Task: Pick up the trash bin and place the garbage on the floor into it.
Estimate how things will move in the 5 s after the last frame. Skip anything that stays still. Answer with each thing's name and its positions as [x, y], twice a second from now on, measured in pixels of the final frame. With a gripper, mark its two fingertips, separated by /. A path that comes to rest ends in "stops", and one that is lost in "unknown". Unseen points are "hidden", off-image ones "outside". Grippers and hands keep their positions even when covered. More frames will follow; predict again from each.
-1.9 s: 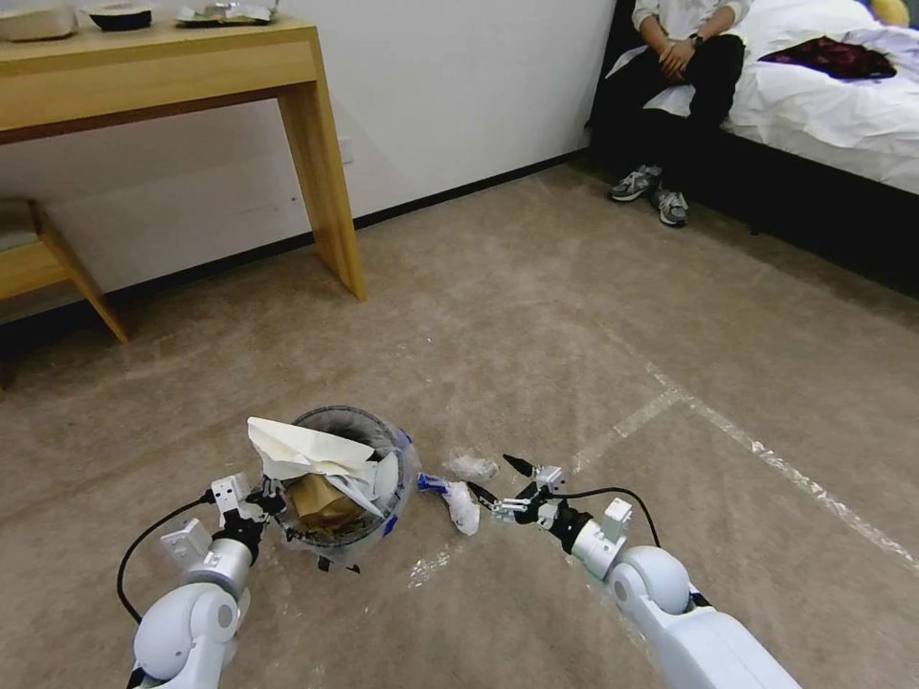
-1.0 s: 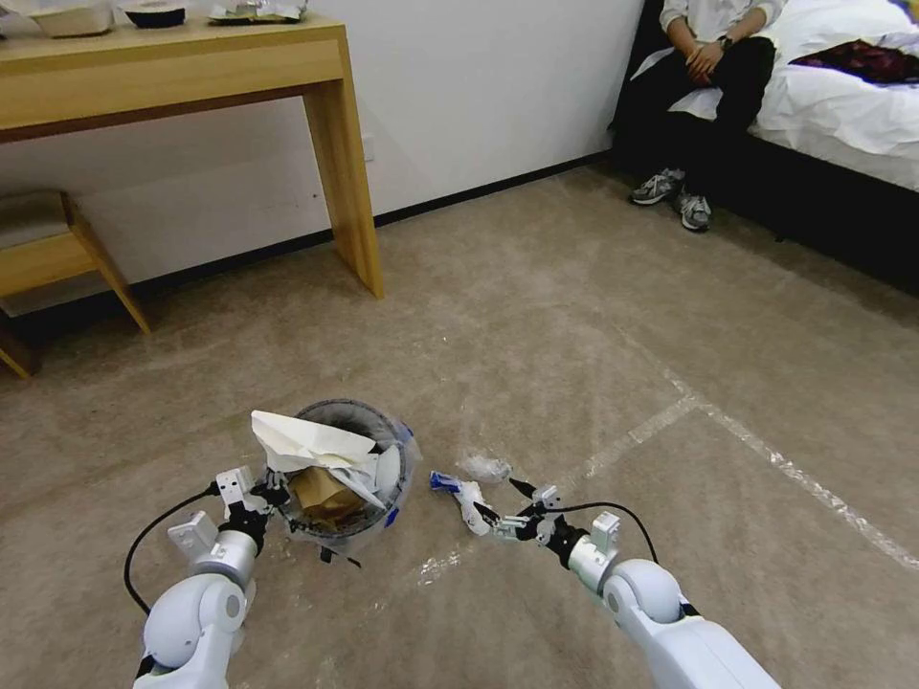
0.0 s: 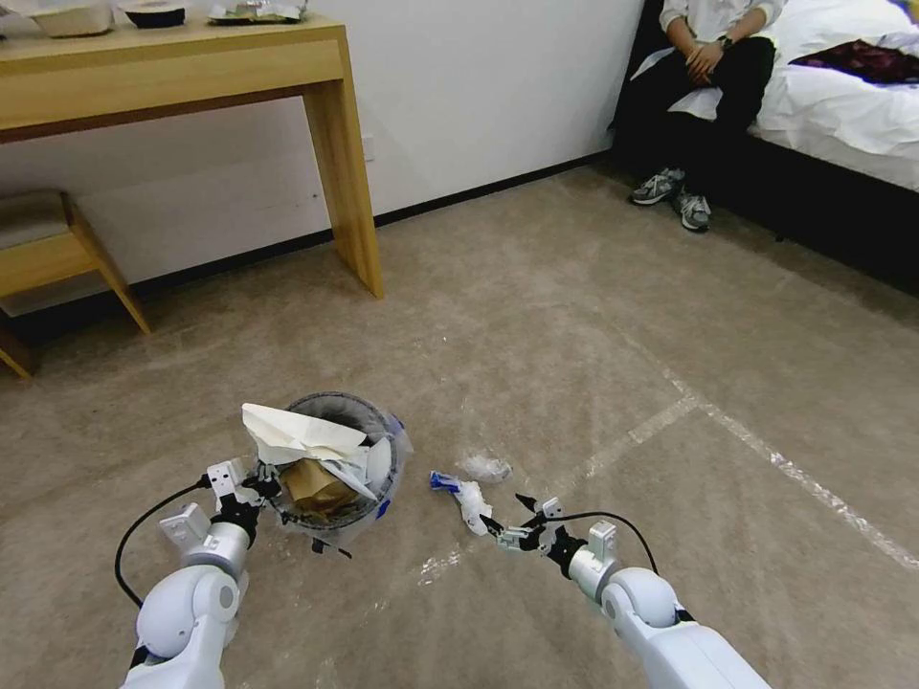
robot's right gripper: [520, 496]/[484, 515] [495, 491]/[459, 511] [500, 503]/[464, 517] [515, 508]/[478, 517] [509, 502]/[473, 512] [503, 500]/[467, 511] [494, 497]/[459, 511] [491, 500]/[456, 511] [494, 508]/[458, 516] [495, 510]/[459, 519] [490, 516]/[471, 521]

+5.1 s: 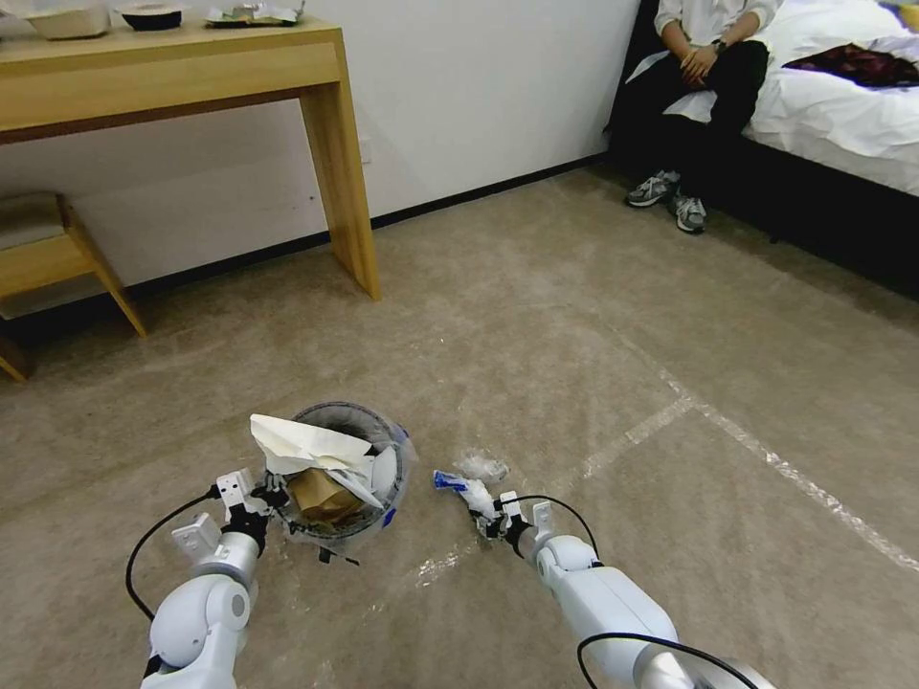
gray trash bin with liner: [339, 478] [342, 478] [351, 476] [367, 480] [387, 486] [399, 493] [407, 495] [409, 491] [414, 489] [421, 488] [424, 488]
white and blue wrapper: [470, 495] [474, 501] [482, 484] [491, 438] [479, 407] [436, 403] [405, 410] [396, 429] [391, 440] [385, 451] [389, 455]
robot's left gripper: [282, 460]/[282, 460] [285, 460]/[285, 460] [291, 453]/[292, 452] [313, 458]/[313, 458] [336, 462]/[336, 462] [351, 466]/[352, 466] [357, 465]/[357, 465] [359, 459]/[360, 459] [363, 457]/[364, 457] [370, 457]/[371, 457] [371, 455]/[372, 455]
robot's right gripper: [489, 517]/[473, 521] [484, 523]/[484, 523] [493, 505]/[493, 505] [501, 454]/[501, 454] [494, 406]/[494, 406] [447, 408]/[447, 408] [414, 434]/[414, 435] [407, 452]/[407, 452] [400, 462]/[399, 462] [394, 470]/[394, 470] [399, 472]/[399, 473]

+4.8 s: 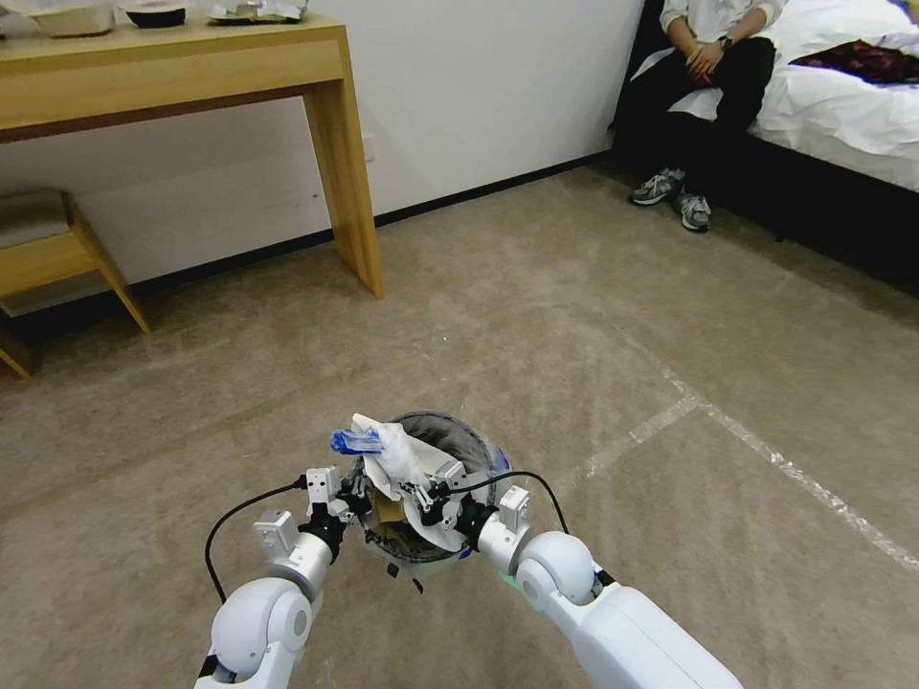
gray trash bin with liner: [424, 489] [424, 487] [425, 485] [427, 487] [427, 487] [424, 484] [422, 482] [421, 480] [415, 481] [402, 479] [395, 473]
white and blue wrapper: [388, 454] [392, 456] [396, 461] [398, 454] [419, 444] [412, 460] [407, 465] [406, 464] [399, 464] [390, 466] [385, 462]
robot's left gripper: [372, 458]/[372, 458] [373, 455]/[373, 455] [373, 453]/[373, 453] [373, 455]/[373, 455] [372, 457]/[373, 457] [371, 455]/[372, 455] [369, 454]/[370, 454] [369, 452]/[369, 452] [364, 454]/[365, 454] [347, 454]/[347, 454] [341, 449]/[341, 449]
robot's right gripper: [396, 472]/[396, 472] [401, 473]/[400, 473] [403, 476]/[403, 476] [410, 464]/[390, 478] [426, 454]/[386, 486] [427, 453]/[386, 486] [425, 453]/[384, 487] [430, 448]/[389, 482] [451, 436]/[410, 471] [478, 419]/[435, 454] [504, 408]/[461, 437]

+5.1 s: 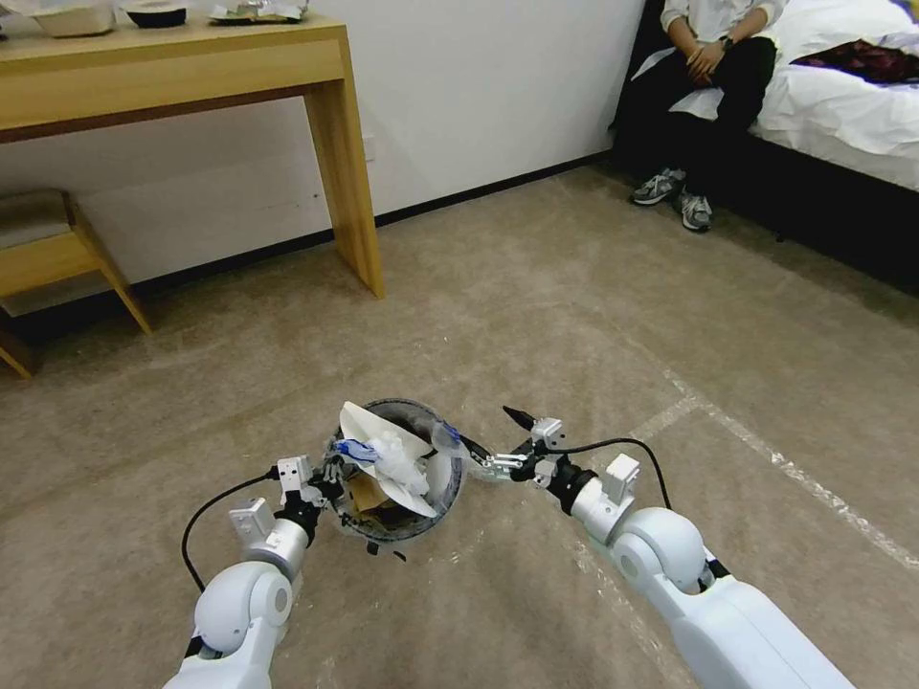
gray trash bin with liner: [393, 472] [392, 471] [387, 471] [381, 466] [380, 462] [383, 462] [383, 464] [383, 463] [382, 460] [377, 458] [371, 450]
white and blue wrapper: [385, 461] [383, 459] [380, 459] [373, 456] [373, 452] [376, 452] [376, 453] [374, 451] [373, 450] [369, 448] [364, 441]
crumpled clear plastic: [484, 468] [484, 468] [484, 468] [484, 468] [484, 468] [484, 468] [485, 473] [489, 497] stops
robot's left gripper: [342, 448]/[343, 448] [340, 447]/[340, 447] [335, 448]/[336, 448] [329, 445]/[329, 445] [327, 442]/[328, 441] [331, 442]/[332, 442] [331, 443]/[332, 442] [330, 441]/[330, 440] [329, 440]/[330, 440] [320, 439]/[320, 439] [319, 428]/[320, 428]
robot's right gripper: [510, 411]/[467, 438] [532, 422]/[489, 446] [569, 421]/[524, 440] [575, 432]/[530, 449] [567, 448]/[525, 465] [558, 450]/[518, 468] [552, 454]/[513, 475] [553, 454]/[514, 475] [547, 474]/[509, 498] [538, 483]/[501, 507] [536, 485]/[500, 509]

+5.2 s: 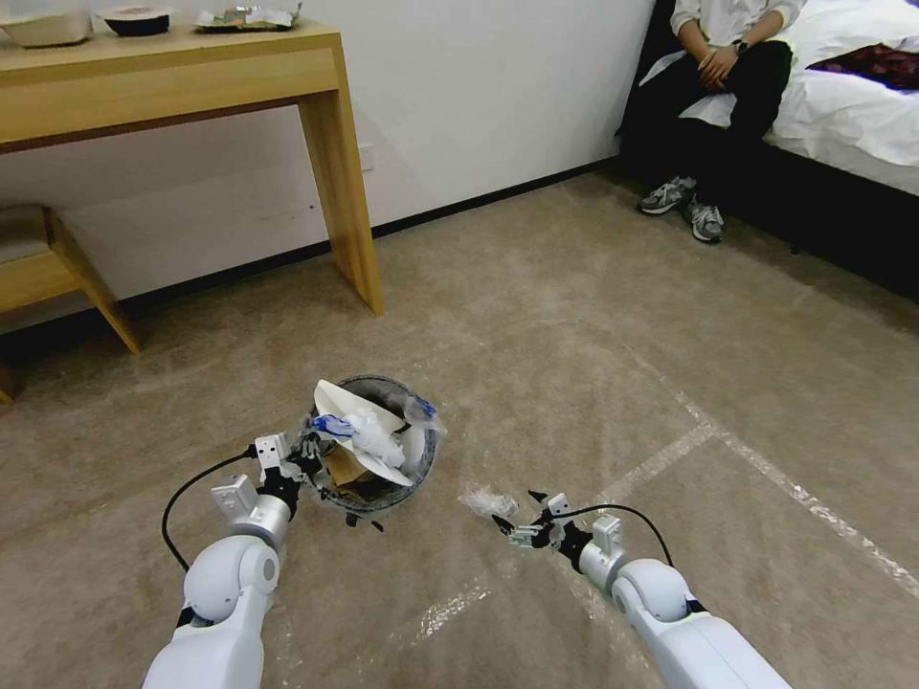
gray trash bin with liner: [369, 446] [371, 446] [374, 446] [378, 449] [379, 453] [378, 456] [378, 456] [379, 456] [387, 464] [394, 471] [402, 479]
white and blue wrapper: [363, 438] [366, 437] [368, 437] [372, 441] [373, 445] [372, 448] [372, 448] [373, 448] [382, 455] [390, 461] [397, 469]
crumpled clear plastic: [488, 504] [488, 504] [489, 502] [493, 495] [492, 492] [490, 491] [490, 491] [492, 489] [505, 461] [518, 433] [526, 405]
robot's left gripper: [317, 426]/[318, 426] [319, 426]/[320, 425] [322, 425]/[323, 425] [325, 427]/[326, 427] [328, 431]/[329, 431] [327, 436]/[327, 436] [326, 435]/[326, 435] [328, 437]/[328, 437] [334, 438]/[335, 437] [344, 444]/[345, 444] [352, 454]/[353, 454]
robot's right gripper: [533, 492]/[497, 515] [516, 500]/[481, 524] [511, 506]/[478, 533] [518, 500]/[485, 526] [532, 489]/[499, 513] [521, 475]/[497, 491] [511, 483]/[502, 488] [508, 490]/[508, 490] [508, 483]/[508, 483] [527, 451]/[527, 451] [550, 406]/[550, 406]

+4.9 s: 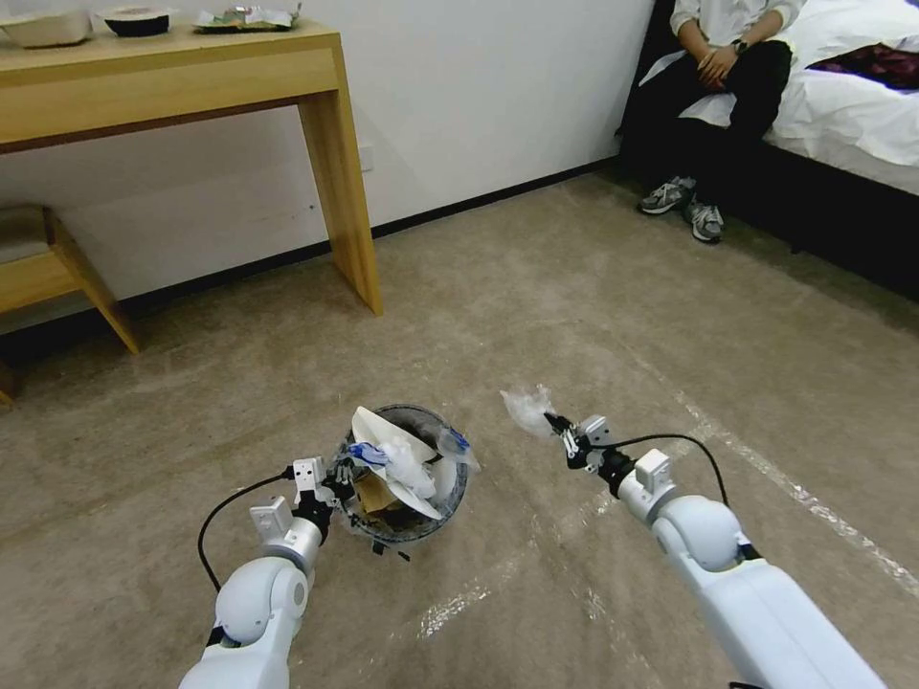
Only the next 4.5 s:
gray trash bin with liner: [401, 477] [409, 487] [422, 496] [436, 498] [439, 495] [442, 492] [446, 491] stops
white and blue wrapper: [396, 467] [403, 477] [417, 483] [429, 485] [429, 486] [428, 487] [430, 486] [434, 484] stops
crumpled clear plastic: [528, 411] [509, 390] [468, 407] [444, 437] [439, 454] [434, 471] [435, 470] [440, 471] [445, 473] [448, 475]
robot's left gripper: [351, 451]/[352, 451] [358, 459]/[359, 459] [374, 466]/[375, 466] [386, 465]/[387, 465] [390, 461]/[391, 461] [391, 461]/[392, 461] [395, 460]/[396, 460] [398, 456]/[399, 456] stops
robot's right gripper: [549, 413]/[549, 414] [531, 391]/[531, 391] [488, 413]/[488, 413] [466, 452]/[466, 452] [456, 472]/[456, 472] [452, 476]/[452, 477] [450, 475]/[450, 475] [457, 479]/[457, 480] [461, 485]/[460, 485] [464, 479]/[453, 493]

